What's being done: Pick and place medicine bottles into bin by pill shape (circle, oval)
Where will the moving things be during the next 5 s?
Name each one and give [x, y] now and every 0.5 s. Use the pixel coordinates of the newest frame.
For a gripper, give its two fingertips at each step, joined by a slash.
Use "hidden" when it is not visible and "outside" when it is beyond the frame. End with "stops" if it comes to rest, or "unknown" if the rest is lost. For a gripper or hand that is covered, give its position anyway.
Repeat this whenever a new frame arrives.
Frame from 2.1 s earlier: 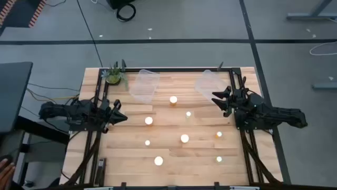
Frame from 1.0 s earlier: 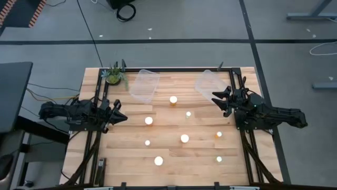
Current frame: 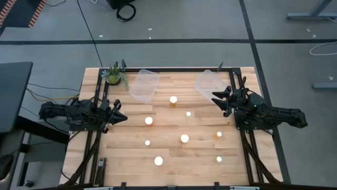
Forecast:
robot's left gripper: [127, 118]/[127, 118] [128, 115]/[128, 115] [136, 110]/[136, 110] [142, 105]/[142, 106] [142, 110]/[144, 115] [145, 110]/[146, 118] [150, 113]/[150, 122] [151, 115]/[152, 124] [151, 116]/[151, 125] stops

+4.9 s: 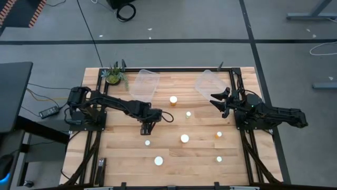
robot's left gripper: [151, 118]/[151, 125] [154, 110]/[154, 117] [155, 92]/[157, 99] [149, 79]/[152, 85] [148, 79]/[152, 84] [144, 76]/[148, 81] [143, 75]/[148, 81] [150, 70]/[154, 77] [161, 78]/[164, 85] [169, 93]/[169, 101] [172, 95]/[172, 105]

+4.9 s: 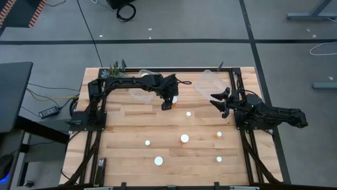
robot's left gripper: [172, 95]/[172, 104] [173, 95]/[174, 106] [174, 95]/[175, 106] [176, 96]/[177, 103] [173, 90]/[175, 97] [163, 78]/[165, 84] [153, 76]/[156, 82] [152, 80]/[155, 85] [149, 82]/[153, 87] [150, 83]/[154, 89] [153, 80]/[157, 87]

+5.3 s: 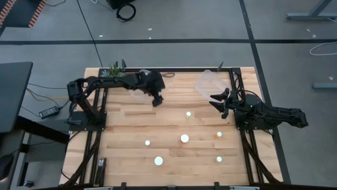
robot's left gripper: [161, 92]/[164, 100] [166, 117]/[165, 126] [173, 123]/[172, 132] [180, 130]/[179, 140] [187, 133]/[186, 143] [188, 133]/[186, 143] [187, 135]/[185, 144] [186, 135]/[184, 144] [184, 131]/[183, 139] [175, 118]/[175, 126] [164, 109]/[165, 116]

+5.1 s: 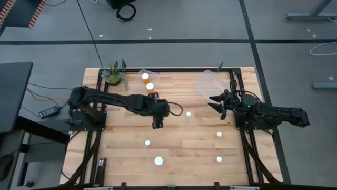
robot's left gripper: [162, 107]/[163, 114] [152, 93]/[154, 100] [143, 86]/[147, 91] [139, 87]/[144, 91] [137, 89]/[142, 94] [139, 85]/[145, 91] [153, 86]/[157, 92] [157, 92]/[160, 99] [155, 113]/[156, 119] [153, 124]/[154, 130] [154, 130]/[155, 136]

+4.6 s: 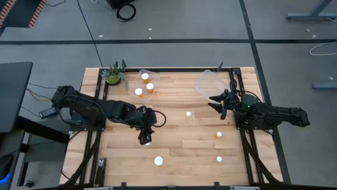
robot's left gripper: [153, 125]/[154, 132] [154, 129]/[156, 136] [155, 133]/[156, 140] [155, 136]/[157, 143] [156, 135]/[157, 142] [156, 135]/[157, 142] [154, 139]/[156, 146] [155, 140]/[156, 147] [157, 143]/[158, 150] [158, 147]/[159, 153] [160, 150]/[162, 156]

